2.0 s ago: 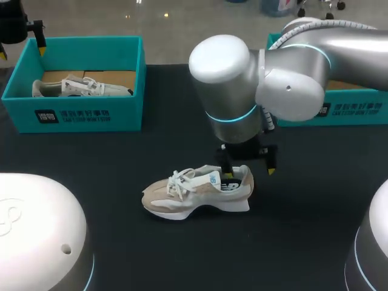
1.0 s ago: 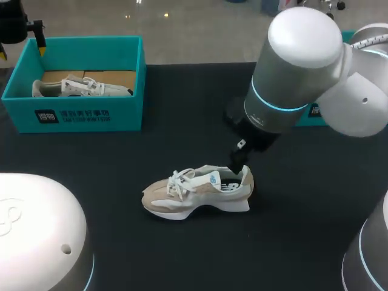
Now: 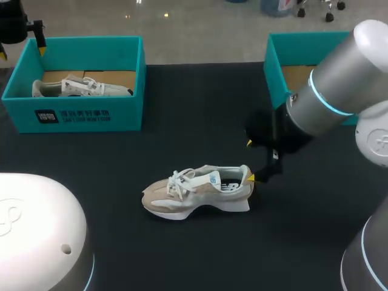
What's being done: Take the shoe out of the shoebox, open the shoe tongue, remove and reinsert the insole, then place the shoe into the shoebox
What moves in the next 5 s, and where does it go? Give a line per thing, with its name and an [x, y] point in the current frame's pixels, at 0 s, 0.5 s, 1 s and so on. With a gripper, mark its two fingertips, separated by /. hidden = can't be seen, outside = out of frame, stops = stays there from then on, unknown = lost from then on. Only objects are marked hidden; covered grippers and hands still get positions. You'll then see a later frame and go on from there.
left gripper: [7, 60]/[42, 56] [7, 60]/[42, 56] [7, 60]/[42, 56] [7, 60]/[42, 56] [7, 60]/[42, 56] [7, 60]/[42, 56] [7, 60]/[42, 56] [7, 60]/[42, 56] [7, 60]/[42, 56] [17, 68]/[52, 59] [27, 76]/[62, 63]
right gripper: [247, 179]/[247, 146] [259, 189]/[258, 157] [263, 192]/[260, 162] [265, 195]/[262, 165] [254, 199]/[250, 169] [243, 202]/[241, 170] [234, 204]/[234, 174] [230, 206]/[230, 177] stops

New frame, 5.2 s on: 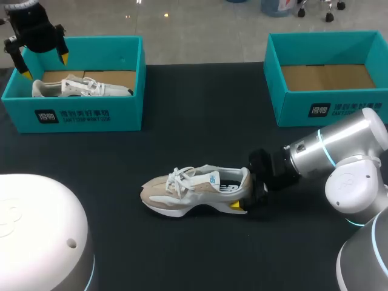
left gripper: [32, 79]/[65, 64] [61, 87]/[82, 64] [75, 93]/[87, 67] [76, 93]/[87, 67] [90, 95]/[91, 68] [123, 105]/[111, 84] [158, 120]/[123, 106] [187, 142]/[153, 130] [202, 152]/[168, 140] [209, 164]/[173, 153] [215, 175]/[179, 167]

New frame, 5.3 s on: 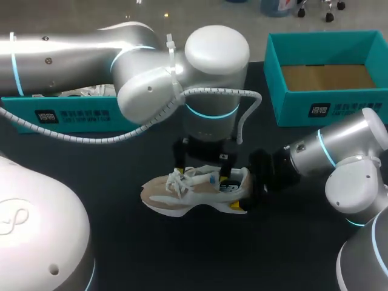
left gripper: [219, 182]/[182, 175] [226, 184]/[190, 176] [222, 186]/[188, 181] [212, 181]/[176, 178] [196, 178]/[182, 178] [184, 172]/[179, 173] [162, 172]/[156, 173] [155, 185]/[150, 185] [159, 191]/[150, 192] [172, 187]/[147, 189] [186, 176]/[150, 180]

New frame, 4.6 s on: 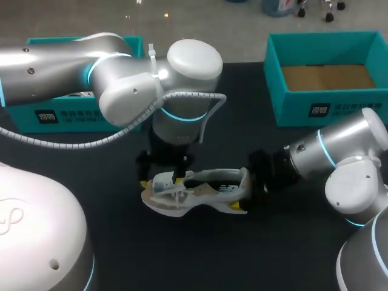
left gripper: [175, 185]/[145, 188] [189, 174]/[152, 178] [195, 162]/[158, 161] [201, 162]/[175, 154] [207, 161]/[191, 147] [213, 161]/[205, 143] [216, 165]/[210, 146] [220, 177]/[215, 156] [221, 181]/[217, 161] [217, 191]/[215, 170] [217, 195]/[215, 174]

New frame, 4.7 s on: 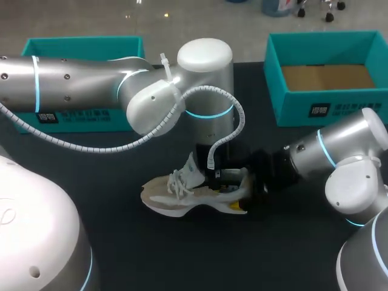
black and blue insole: [203, 190] [203, 190] [203, 190] [203, 190] [203, 190] [203, 190] [203, 190] [202, 190] [200, 185] [198, 177] [204, 174]
left gripper: [216, 195]/[214, 174] [217, 195]/[215, 174] [216, 196]/[216, 176] [212, 199]/[213, 180] [210, 201]/[211, 182] [210, 200]/[211, 182] [211, 198]/[211, 182] [210, 195]/[210, 179] [203, 191]/[205, 174] [203, 179]/[203, 168] [210, 173]/[211, 164]

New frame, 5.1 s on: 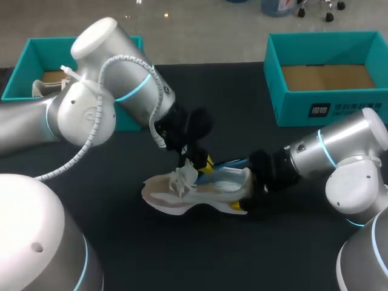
black and blue insole: [206, 173] [211, 173] [214, 173] [217, 172] [218, 172] [218, 173] [217, 174] [217, 175] [216, 175] [218, 174] [220, 170]
left gripper: [212, 172]/[213, 164] [218, 173]/[218, 164] [223, 173]/[223, 164] [226, 170]/[226, 162] [227, 170]/[228, 162] [226, 176]/[227, 165] [225, 182]/[226, 167] [224, 182]/[224, 168] [222, 180]/[221, 169] [226, 178]/[225, 170] [227, 170]/[226, 163]

